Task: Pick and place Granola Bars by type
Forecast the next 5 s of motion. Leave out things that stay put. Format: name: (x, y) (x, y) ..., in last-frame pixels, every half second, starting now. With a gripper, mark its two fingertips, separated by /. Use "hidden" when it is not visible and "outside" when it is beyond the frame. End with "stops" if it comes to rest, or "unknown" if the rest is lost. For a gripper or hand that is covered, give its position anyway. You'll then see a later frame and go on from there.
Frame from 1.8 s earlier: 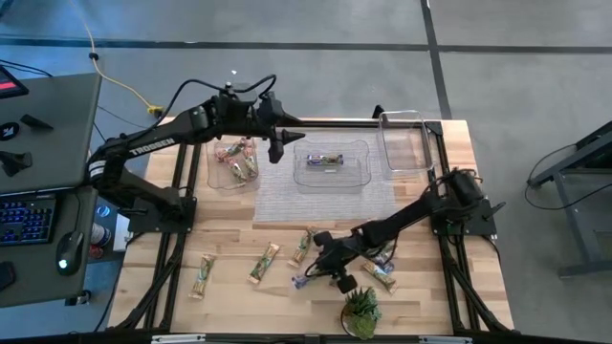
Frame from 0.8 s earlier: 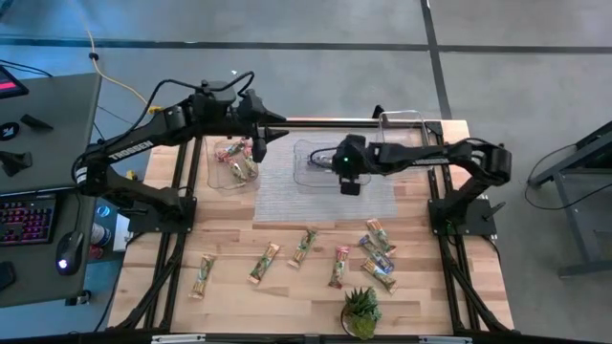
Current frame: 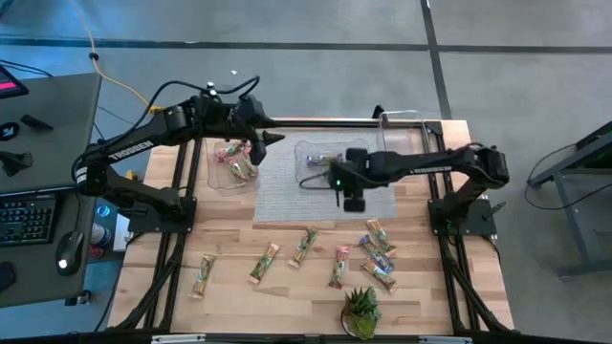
blue granola bar: (377, 253) (377, 253) (377, 253) (382, 253) (382, 253) (343, 196) (323, 165) (325, 170) stops
robot's left gripper: (281, 126)/(284, 136) (280, 135)/(282, 146) (279, 136)/(281, 147) (279, 136)/(281, 147) (279, 136)/(281, 147) (281, 134)/(283, 144) (276, 140)/(278, 151) (276, 140)/(278, 150) (271, 144)/(273, 154) stops
robot's right gripper: (346, 187)/(347, 176) (364, 242)/(368, 233) (367, 255)/(371, 246) (376, 251)/(381, 242) (375, 250)/(376, 250) (328, 199)/(328, 198) (328, 159)/(328, 159) (336, 165)/(338, 160) (356, 200)/(359, 191) (382, 232)/(388, 222) (382, 239)/(388, 230)

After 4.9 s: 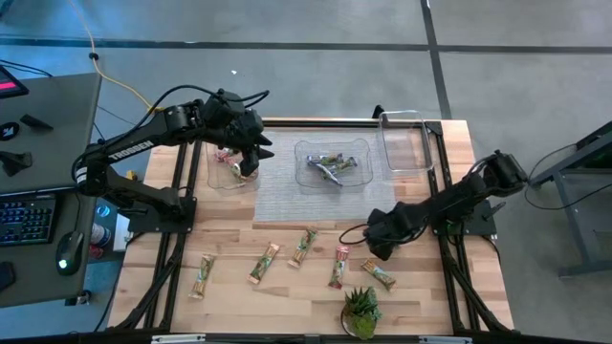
green granola bar: (203, 276) (203, 276) (203, 276) (203, 276) (203, 276) (203, 276) (203, 276) (203, 276) (203, 276) (203, 276) (251, 244)
robot's left gripper: (271, 145)/(273, 154) (272, 143)/(274, 153) (272, 143)/(274, 153) (272, 144)/(274, 154) (271, 144)/(274, 154) (271, 145)/(273, 155) (248, 203)/(250, 211) (209, 251)/(217, 257) (197, 267)/(205, 272) (204, 269)/(212, 274) (233, 261)/(234, 262)
robot's right gripper: (382, 239)/(388, 230) (381, 234)/(381, 233) (399, 153)/(400, 151) (395, 127)/(397, 126) (402, 146)/(405, 144) (398, 137)/(403, 132) (358, 133)/(363, 126) (336, 146)/(341, 138) (336, 146)/(340, 139) (336, 148)/(339, 140) (318, 170)/(318, 161)

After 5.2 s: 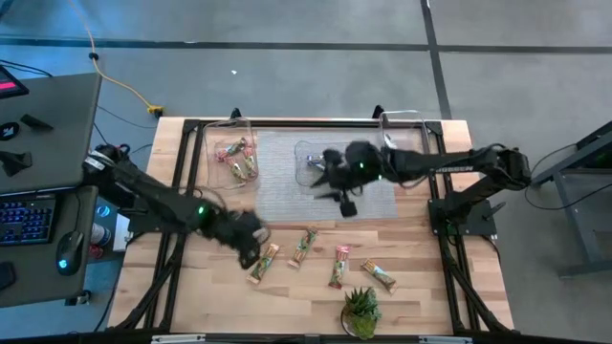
green granola bar: (251, 244) (288, 221) (299, 213) (306, 207) (308, 204) (315, 196) (332, 171) hidden hidden hidden (399, 138)
robot's left gripper: (256, 244)/(257, 246) (294, 221)/(293, 223) (306, 211)/(306, 213) (310, 209)/(309, 211) (313, 205)/(312, 208) (313, 197)/(312, 204) (307, 180)/(308, 193) (306, 180)/(308, 193) (302, 183)/(303, 196) (299, 185)/(300, 198) (291, 203)/(291, 215)
robot's right gripper: (313, 196)/(311, 187) (312, 208)/(310, 199) (310, 202)/(309, 193) (311, 208)/(309, 199) (311, 205)/(310, 202) (311, 201)/(311, 199) (327, 172)/(328, 171) (380, 128)/(380, 128) (402, 139)/(403, 139) (401, 140)/(407, 136) (363, 150)/(368, 143)

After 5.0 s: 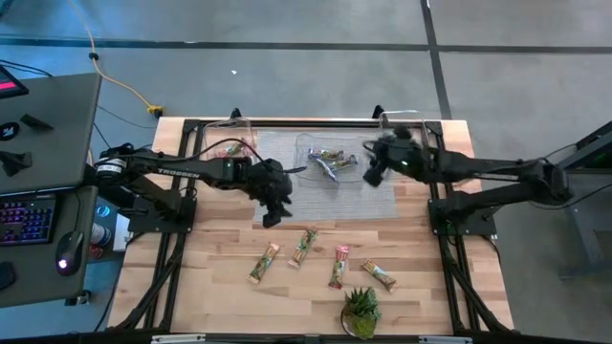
green granola bar: (264, 263) (264, 263) (264, 263) (264, 263) hidden (300, 232) (310, 213) (313, 208) (313, 210) (314, 212) (332, 200)
robot's left gripper: (291, 203)/(291, 215) (267, 235)/(272, 245) (261, 251)/(267, 261) (265, 253)/(269, 263) (271, 255)/(271, 256) (299, 232)/(299, 232) (310, 208)/(310, 208) (313, 204)/(313, 204) (314, 206)/(314, 206) (314, 207)/(314, 208) (312, 205)/(315, 216)
robot's right gripper: (363, 150)/(368, 143) (336, 201)/(337, 191) (315, 225)/(314, 216) (312, 237)/(310, 227) (309, 237)/(308, 227) (309, 219)/(311, 211) (312, 209)/(316, 202) (309, 208)/(313, 200) (309, 206)/(311, 202) (310, 206)/(311, 204) (319, 199)/(319, 198)

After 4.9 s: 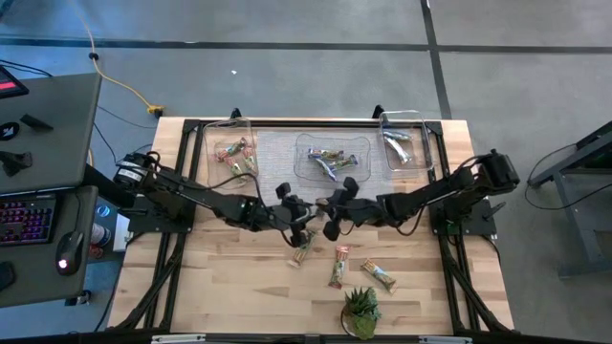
green granola bar: (320, 209) (380, 164) hidden hidden hidden (399, 160) stops
green granola bar: (303, 247) (303, 247) (303, 247) (303, 247) (303, 247) (303, 247) (303, 247) (303, 247) (295, 262) (290, 269) (288, 271)
robot's left gripper: (313, 205)/(316, 215) (309, 207)/(313, 219) (310, 208)/(313, 219) (310, 208)/(313, 219) (310, 214)/(312, 226) (302, 229)/(306, 239) (297, 234)/(300, 245) (282, 223)/(285, 233) (279, 223)/(282, 233) (277, 231)/(279, 242) (268, 231)/(270, 242)
robot's right gripper: (315, 203)/(315, 202) (368, 147)/(369, 146) (413, 139)/(414, 139) (401, 138)/(404, 138) (370, 144)/(376, 140) (346, 211)/(347, 202) (322, 224)/(323, 216) (306, 226)/(310, 219) (307, 249)/(307, 241) (296, 267)/(292, 258) (293, 273)/(288, 261)

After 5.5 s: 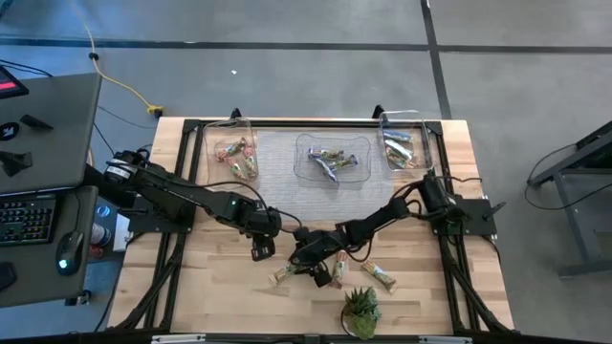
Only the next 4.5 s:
green granola bar: (287, 271) (312, 233) (351, 186) (404, 142) (401, 151) stops
robot's left gripper: (267, 231)/(270, 242) (267, 231)/(269, 242) (266, 231)/(268, 241) (268, 229)/(271, 240) (269, 226)/(271, 237) (269, 226)/(271, 237) (273, 225)/(276, 236) (284, 225)/(287, 236) stops
robot's right gripper: (295, 275)/(290, 263) (295, 266)/(294, 262) (352, 183)/(353, 179) (409, 149)/(413, 148) (408, 151)/(413, 149) (368, 163)/(374, 156) (363, 247)/(365, 237) (383, 295)/(388, 288) (385, 281)/(390, 274) (377, 277)/(381, 266)

